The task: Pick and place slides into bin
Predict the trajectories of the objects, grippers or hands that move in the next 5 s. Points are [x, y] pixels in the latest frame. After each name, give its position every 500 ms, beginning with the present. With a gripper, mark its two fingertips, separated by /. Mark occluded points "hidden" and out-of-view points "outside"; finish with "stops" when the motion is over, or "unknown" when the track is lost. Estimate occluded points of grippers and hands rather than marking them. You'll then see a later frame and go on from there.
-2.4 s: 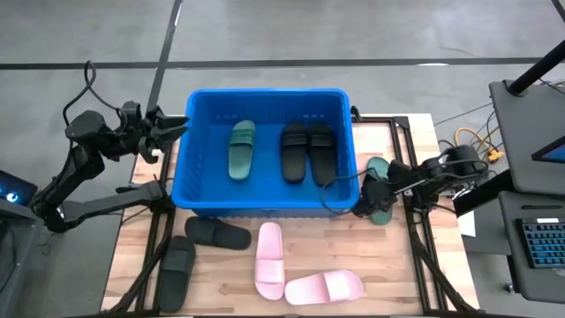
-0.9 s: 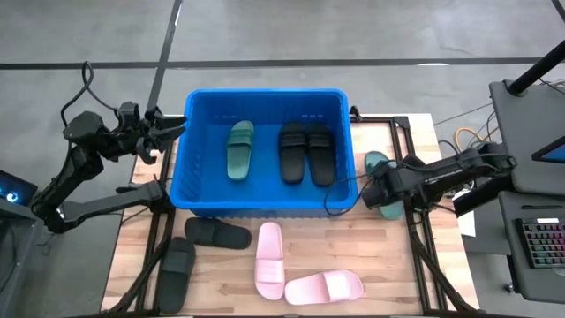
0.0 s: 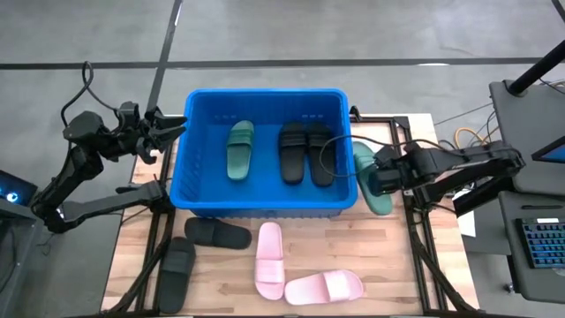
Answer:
green slide: [372, 178] [374, 174] [378, 167] [376, 154] [355, 140] [320, 136] [281, 138] [263, 137] [265, 135] [267, 134] [273, 128]
robot's left gripper: [199, 119]/[198, 126] [199, 118]/[198, 126] [199, 118]/[198, 126] [199, 118]/[198, 126] [199, 118]/[198, 126] [199, 117]/[199, 126] [196, 115]/[197, 125] [188, 115]/[190, 126] [210, 120]/[212, 131] [232, 127]/[233, 139] [246, 119]/[249, 130]
robot's right gripper: [383, 165]/[383, 165] [384, 160]/[384, 160] [391, 154]/[391, 154] [391, 141]/[391, 141] [375, 127]/[375, 127] [337, 120]/[337, 120] [293, 126]/[293, 126] [277, 126]/[277, 126] [278, 122]/[279, 122] [282, 122]/[282, 122] [287, 114]/[287, 114]

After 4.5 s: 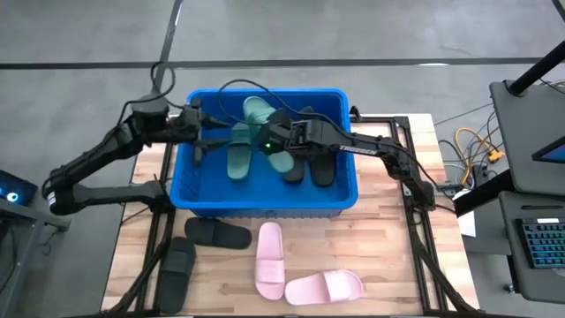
green slide: [267, 134] [273, 128] [276, 124] [276, 120] [274, 124] [272, 117] [270, 121] [267, 125] [266, 129] stops
robot's left gripper: [232, 127]/[233, 139] [246, 119]/[249, 130] [238, 99]/[243, 101] [254, 100]/[256, 98] [259, 101]/[262, 99] [260, 89]/[260, 89] [254, 89]/[254, 89] [259, 96]/[259, 95] [260, 100]/[260, 99] stops
robot's right gripper: [282, 122]/[282, 122] [287, 114]/[287, 114] [291, 108]/[291, 108] [292, 107]/[292, 107] [290, 109]/[290, 109] [289, 108]/[289, 108] [285, 120]/[289, 110] [273, 138]/[273, 127] [270, 127]/[270, 117] [264, 121]/[265, 117] [265, 117]/[265, 117]

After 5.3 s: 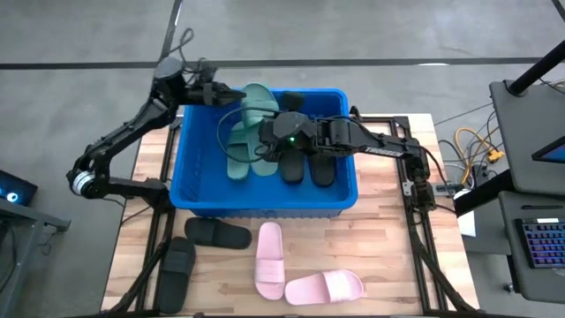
green slide: [260, 129] [258, 134] [257, 140] [259, 143] [261, 144] [263, 145] [264, 147] stops
robot's left gripper: [246, 93]/[244, 93] [211, 86]/[207, 94] [195, 89]/[190, 100] [194, 91]/[190, 102] stops
robot's right gripper: [266, 116]/[266, 116] [267, 116]/[267, 116] [260, 123]/[260, 123] [262, 129]/[262, 129] [258, 131]/[258, 131] [261, 129]/[261, 129] [265, 133]/[265, 133] [266, 134]/[266, 134] [266, 135]/[267, 133] [265, 142]/[267, 135] [264, 143]/[268, 134]

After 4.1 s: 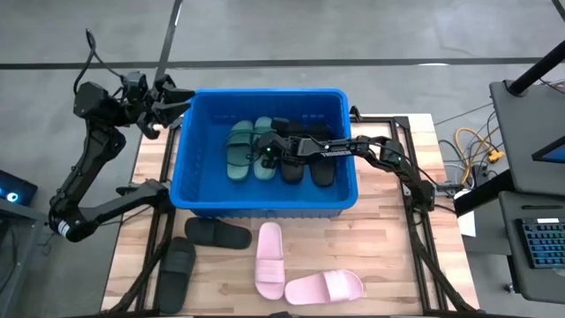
robot's left gripper: [194, 93]/[190, 103] [195, 94]/[191, 103] [195, 94]/[190, 104] [192, 97]/[188, 107] [194, 103]/[190, 112] [194, 103]/[190, 112] [193, 103]/[189, 112] [191, 103]/[187, 114] [193, 102]/[189, 113] [198, 100]/[194, 110] [206, 97]/[203, 106]
robot's right gripper: [265, 137]/[266, 134] [264, 144]/[267, 135] [261, 143]/[264, 134] [254, 144]/[258, 136] [262, 129]/[262, 129] [267, 137]/[267, 137] [252, 119]/[252, 119] [247, 108]/[247, 108] [296, 131]/[296, 131] [338, 113]/[338, 113] [356, 129]/[356, 129]

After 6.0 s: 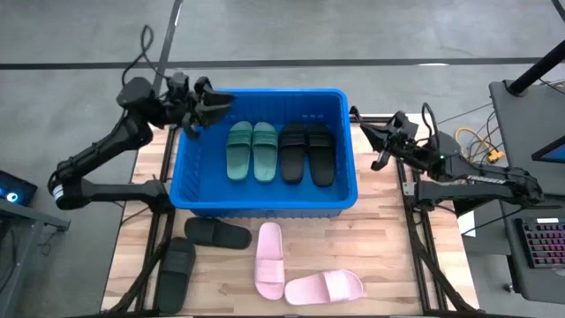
robot's left gripper: [234, 96]/[232, 106] [258, 134]/[254, 143] [264, 161]/[258, 170] [267, 175]/[261, 185] [261, 203]/[257, 212] [253, 234]/[248, 242] [248, 259]/[244, 269] [258, 266]/[257, 278] [271, 276]/[273, 287] [277, 265]/[280, 275] [266, 256]/[269, 267]

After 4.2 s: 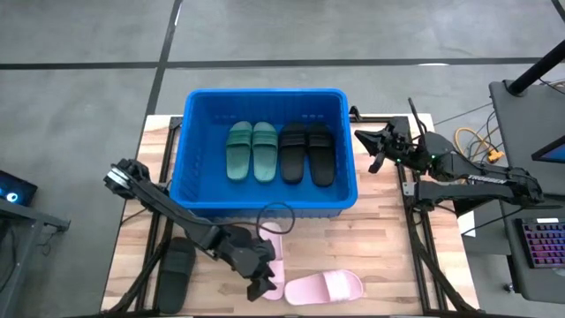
pink slide: [269, 261] [269, 261] [269, 261] [269, 261] [269, 261] [270, 262] [271, 266] [267, 266] [268, 255] [277, 242] [287, 228]
robot's left gripper: [275, 278]/[277, 289] [268, 260]/[272, 271] [265, 255]/[269, 266] [264, 258]/[268, 269] [264, 257]/[268, 268] [266, 256]/[269, 264] [269, 270]/[269, 271] [265, 271]/[265, 271] [268, 260]/[268, 260] [274, 263]/[274, 263] [283, 250]/[283, 250]

